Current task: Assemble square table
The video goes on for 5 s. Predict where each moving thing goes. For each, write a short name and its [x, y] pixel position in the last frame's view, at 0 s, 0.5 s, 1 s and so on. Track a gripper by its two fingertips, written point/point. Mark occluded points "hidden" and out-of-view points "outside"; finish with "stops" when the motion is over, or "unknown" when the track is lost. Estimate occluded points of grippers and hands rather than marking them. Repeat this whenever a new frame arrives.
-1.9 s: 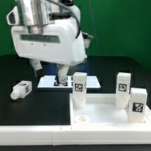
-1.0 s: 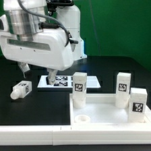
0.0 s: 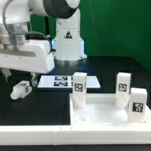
white table leg with tags: [22, 90] [22, 90] [22, 90] [23, 89] [22, 88] [21, 88] [20, 88] [18, 87] [19, 87] [21, 87] [24, 88]
gripper: [12, 82]/[31, 86] [11, 87]/[29, 92] [16, 88]/[24, 90] [17, 87]/[24, 90] [17, 87]/[24, 89] [17, 86]/[23, 88] [16, 86]/[21, 88] [14, 85]/[17, 88] [15, 84]/[17, 88] [20, 84]/[18, 87] [24, 85]/[19, 88]

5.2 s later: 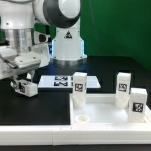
white table leg with tags: [25, 88] [23, 88] [23, 89] stops
gripper: [26, 85]/[19, 88] [31, 88]/[21, 88] [27, 88]/[17, 87] [33, 83]/[11, 83] [30, 77]/[16, 78] [30, 78]/[23, 80] [24, 66]/[36, 67] [18, 65]/[38, 66] [7, 67]/[32, 68] [13, 79]/[36, 79] [19, 87]/[42, 88]

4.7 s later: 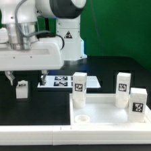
white table leg with tags: [22, 89] [22, 89] [22, 89] [22, 89] [22, 89] [22, 89] [22, 89] [22, 89] [21, 86] [19, 79] [17, 73]
gripper: [17, 86]/[40, 86] [15, 86]/[39, 86] [15, 85]/[39, 85] [14, 86]/[39, 84] [22, 86]/[46, 84] [7, 84]/[31, 82] [8, 83]/[32, 82] [8, 86]/[32, 84] [9, 89]/[32, 90] [15, 89]/[25, 89] [12, 70]/[23, 71]

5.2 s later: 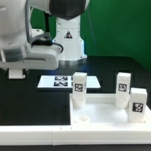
white table leg with tags: [17, 71] [29, 67] [39, 70] [69, 76] [79, 83] [84, 88] [84, 92] [84, 97] [84, 99] [84, 102] [84, 102]
gripper: [10, 73]/[22, 73] [24, 68]/[36, 68] [26, 69]/[39, 70] [73, 72]/[86, 72] [72, 75]/[86, 76] [75, 85]/[90, 86] [76, 89]/[91, 89] [76, 94]/[90, 95] [76, 97]/[90, 98] [77, 100]/[91, 101] [70, 95]/[100, 98]

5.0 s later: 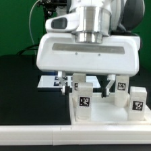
gripper: [70, 95]/[100, 98] [69, 91]/[102, 93] [69, 90]/[101, 91] [78, 90]/[92, 92] [82, 90]/[93, 95] [86, 91]/[90, 97] [82, 89]/[99, 98] [71, 90]/[99, 97] [70, 95]/[102, 97] [77, 95]/[91, 97] [74, 95]/[82, 98]

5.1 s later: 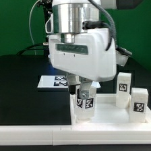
gripper: [74, 94]/[81, 98] [73, 95]/[75, 98] [77, 89]/[101, 95] [70, 92]/[101, 95] [73, 96]/[104, 96] [78, 96]/[91, 98] [79, 93]/[85, 97] [80, 93]/[81, 99] [79, 95]/[77, 101] [76, 94]/[93, 103] [71, 96]/[95, 102]

